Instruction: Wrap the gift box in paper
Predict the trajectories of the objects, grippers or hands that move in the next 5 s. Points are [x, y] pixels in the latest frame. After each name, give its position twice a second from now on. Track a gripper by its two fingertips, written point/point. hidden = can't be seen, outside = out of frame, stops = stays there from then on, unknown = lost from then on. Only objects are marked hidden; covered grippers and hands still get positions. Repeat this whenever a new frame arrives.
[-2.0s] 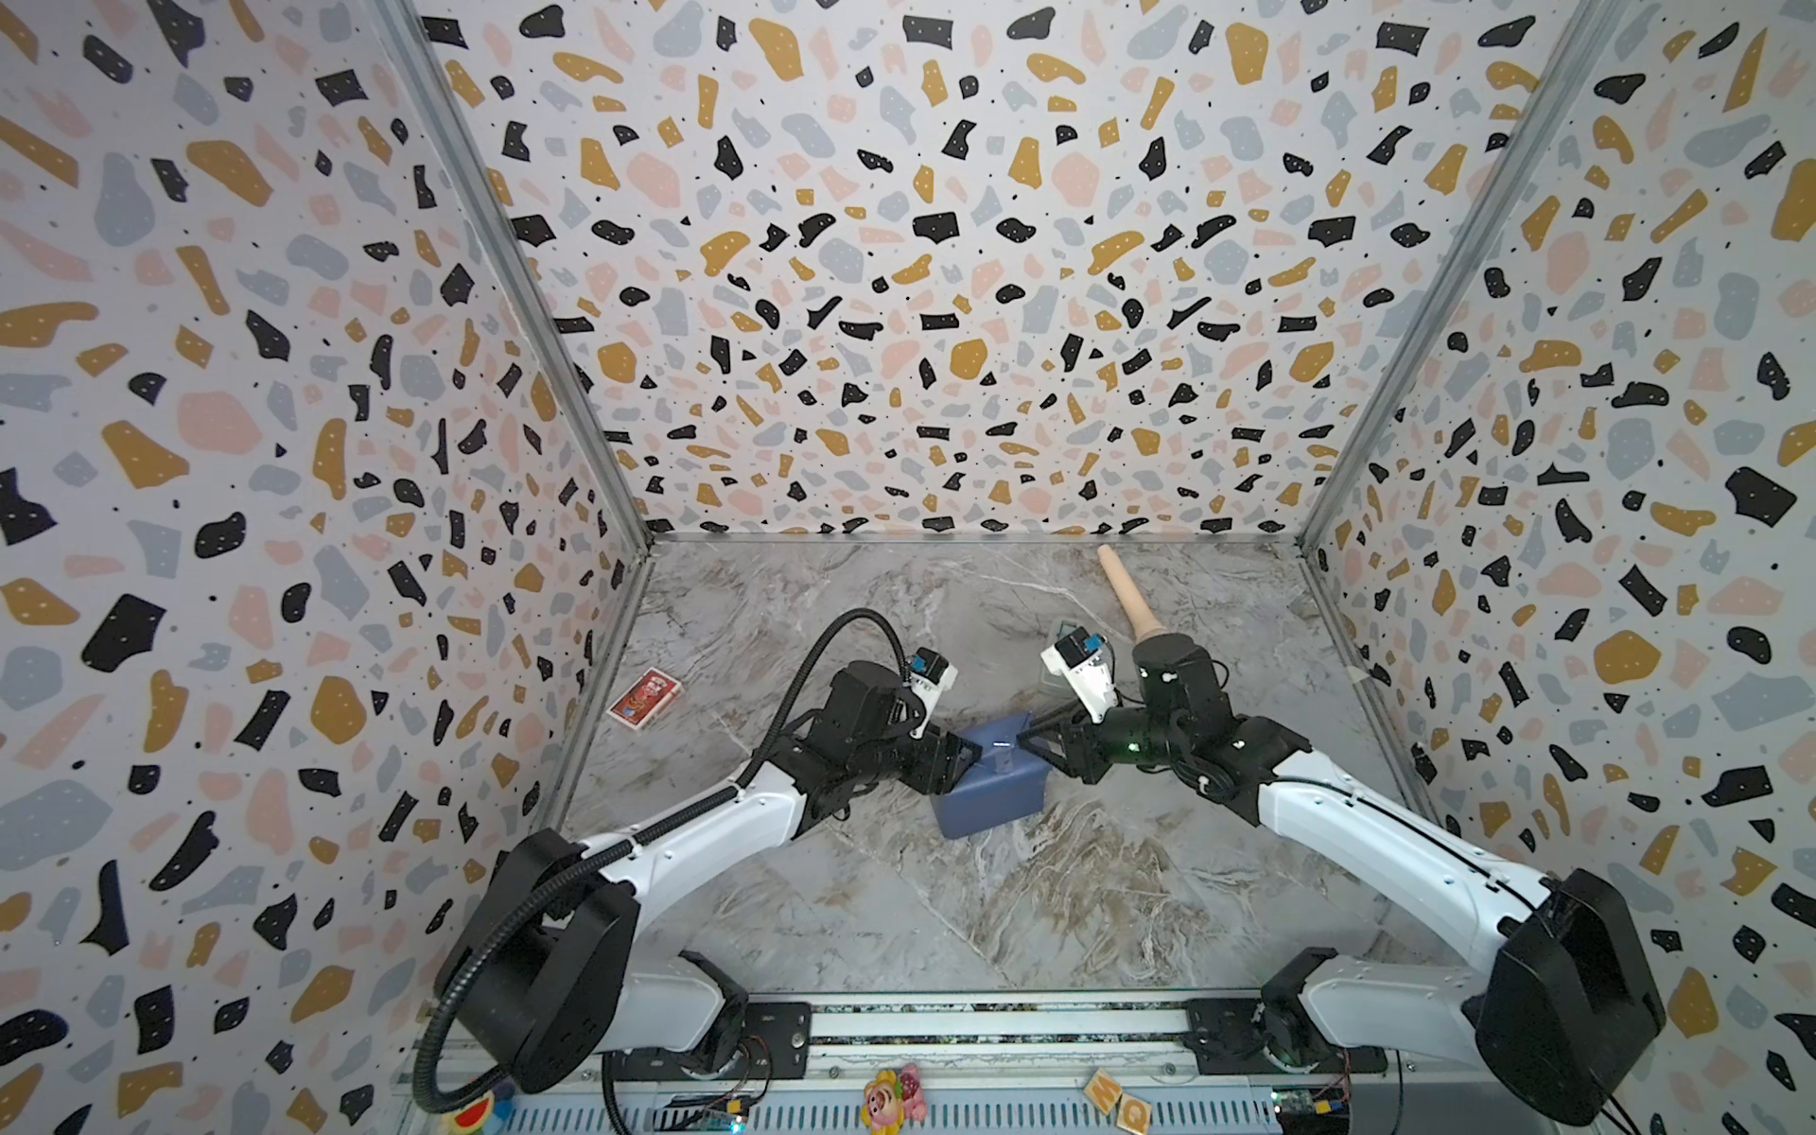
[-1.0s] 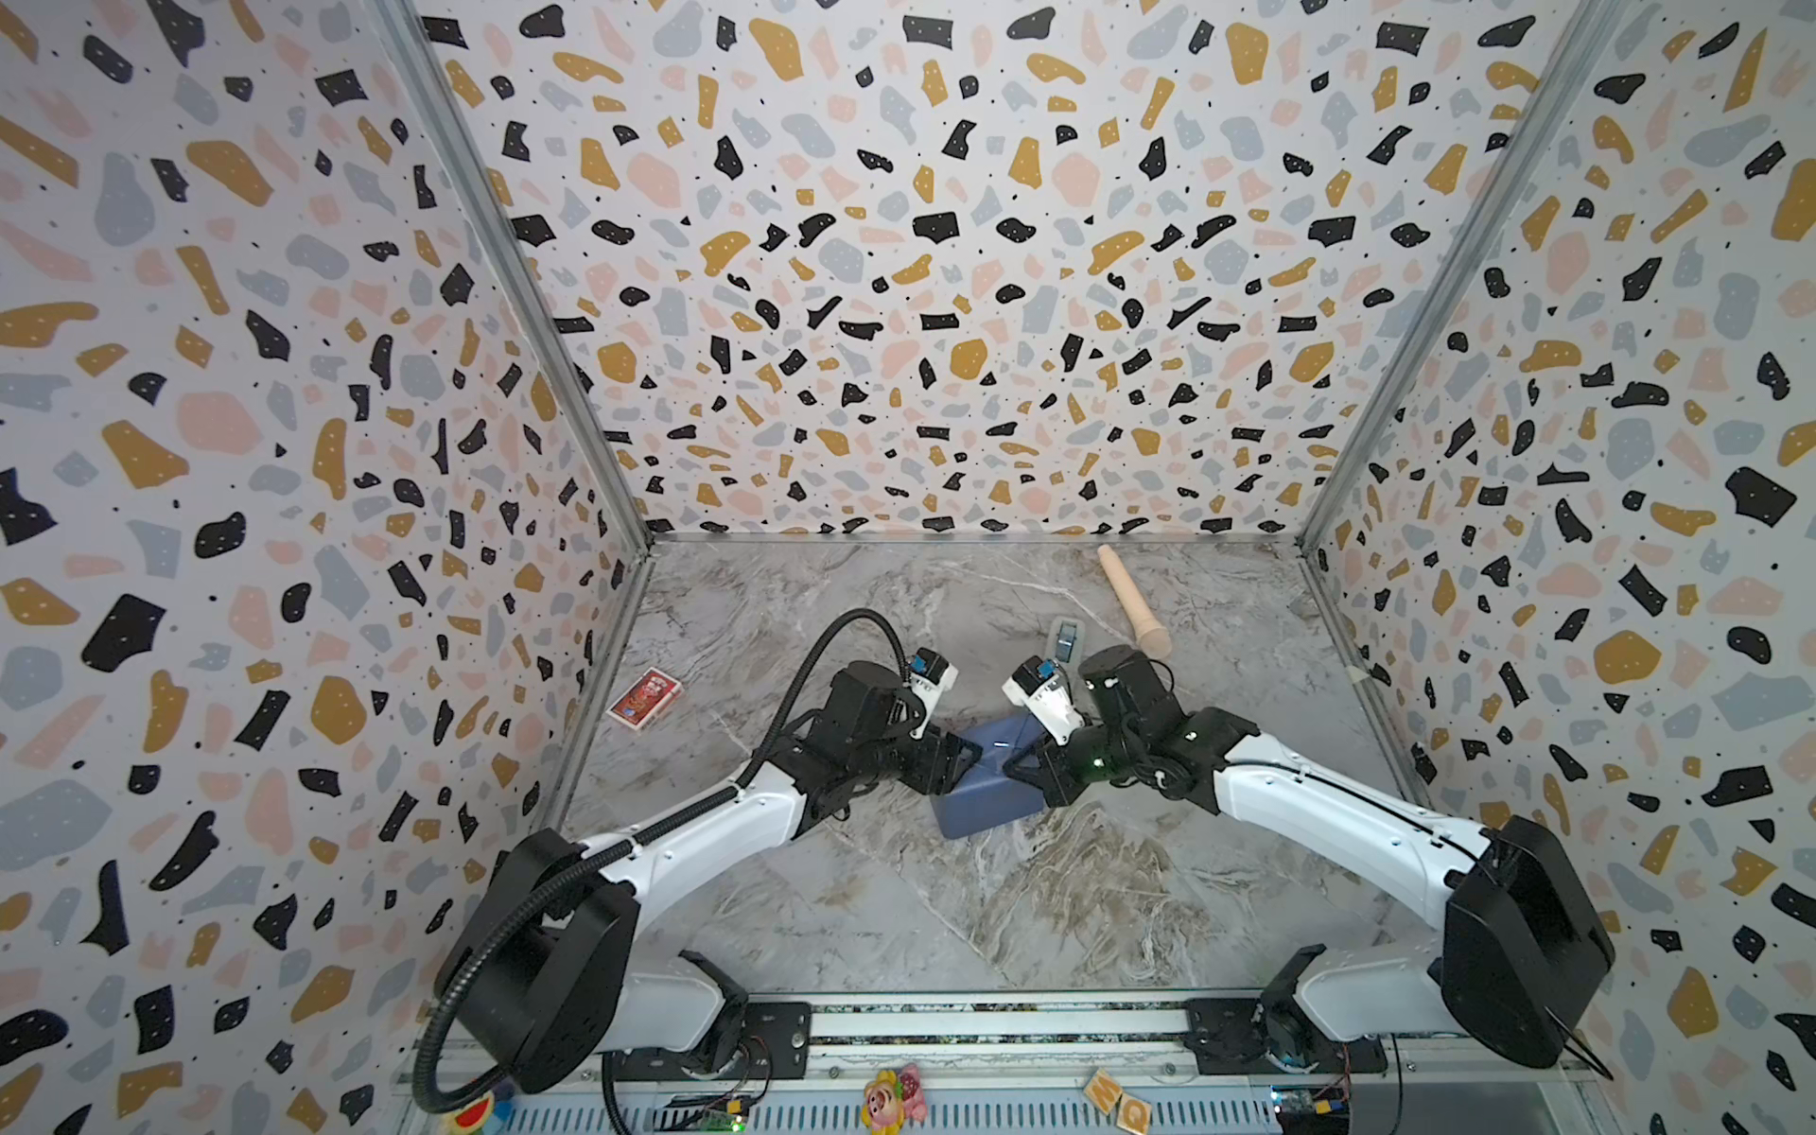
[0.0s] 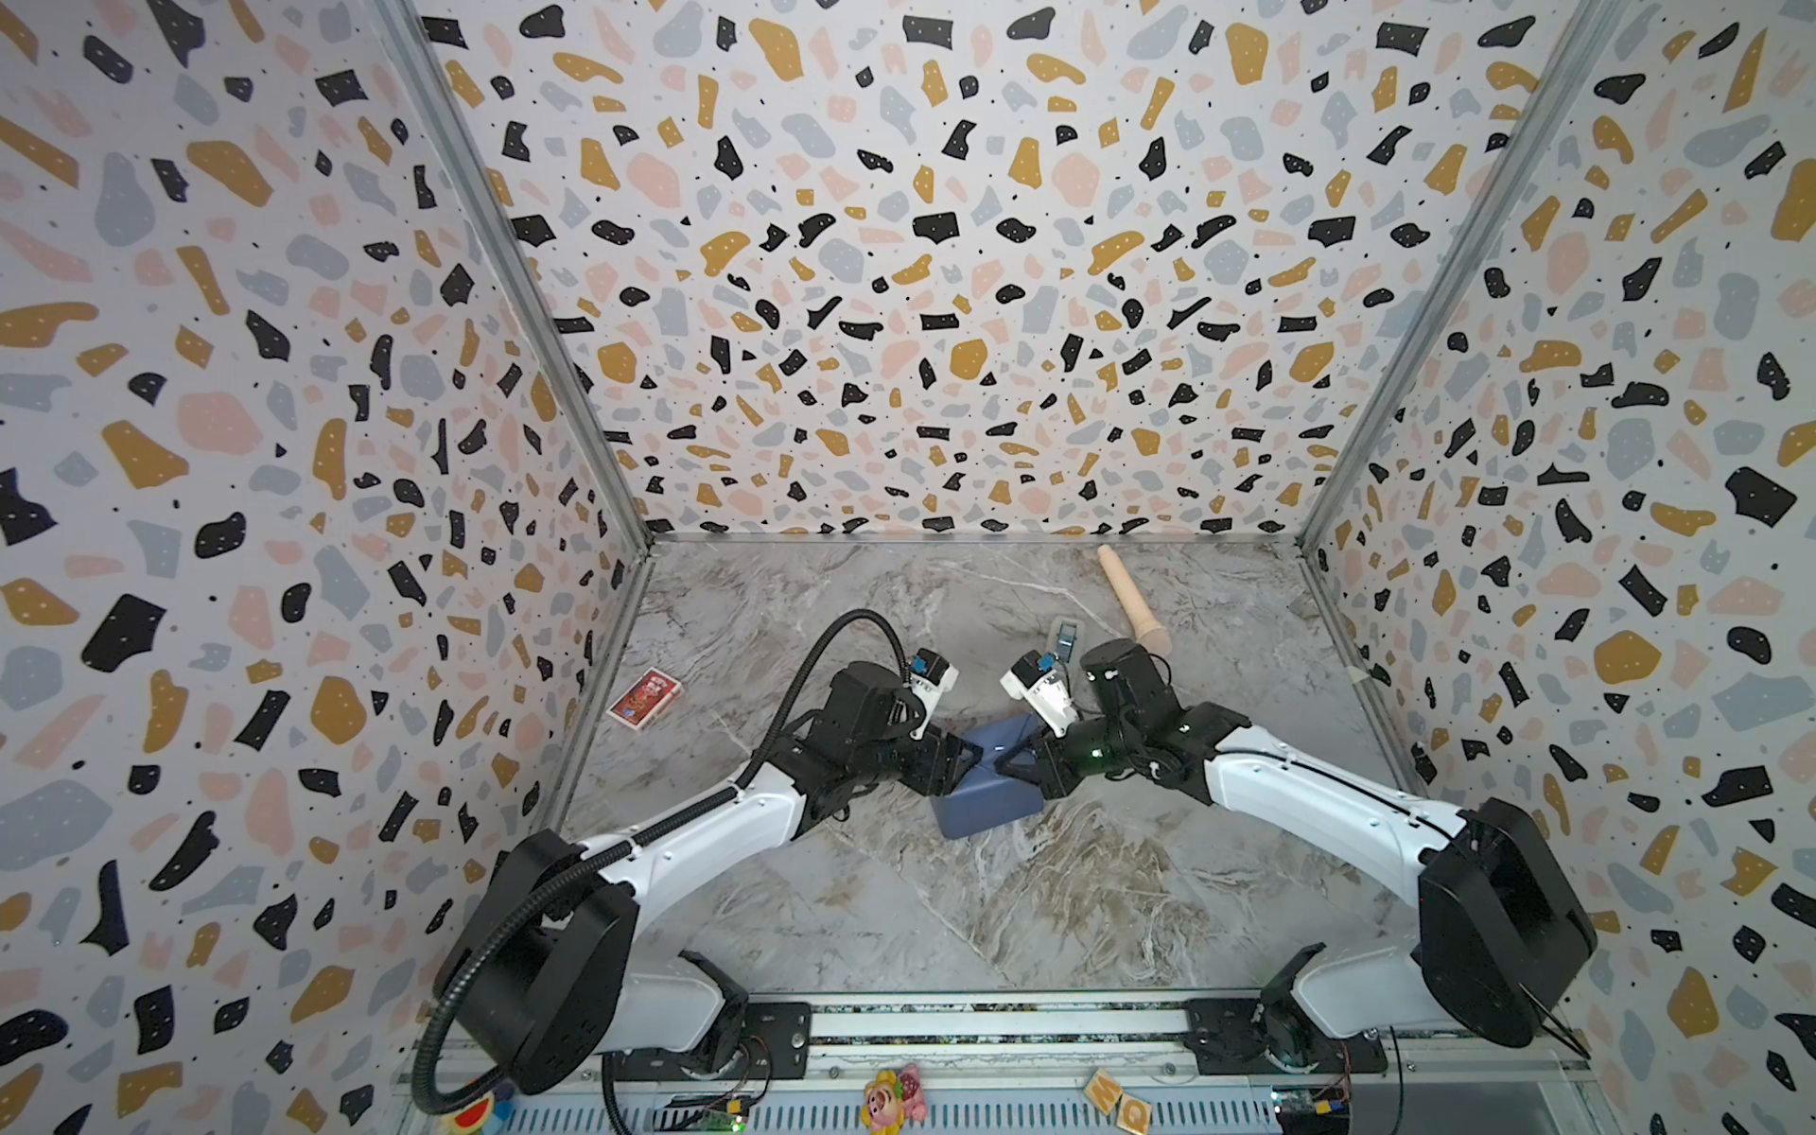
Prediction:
blue wrapped gift box: [987, 777] [987, 777] [987, 777] [988, 777] [990, 777] [987, 775] [973, 755] [946, 719] [940, 712] [933, 704] [928, 698]
robot's left gripper: [945, 735]/[980, 755] [945, 735]/[980, 755] [945, 735]/[980, 755] [943, 734]/[979, 754] [942, 734]/[983, 756] [912, 693]/[961, 711] [868, 689]/[920, 700] [839, 683]/[900, 691] [724, 685]/[803, 670] [678, 706]/[751, 688] [714, 693]/[786, 689]
robot's right gripper: [995, 767]/[995, 767] [1000, 764]/[1000, 764] [996, 745]/[996, 745] [1000, 725]/[1000, 725] [1040, 733]/[1042, 732] [1010, 806]/[1014, 802] [973, 753]/[978, 750] [995, 702]/[1008, 695] [1168, 693]/[1240, 700] [1204, 704]/[1276, 715] [1194, 702]/[1264, 705]

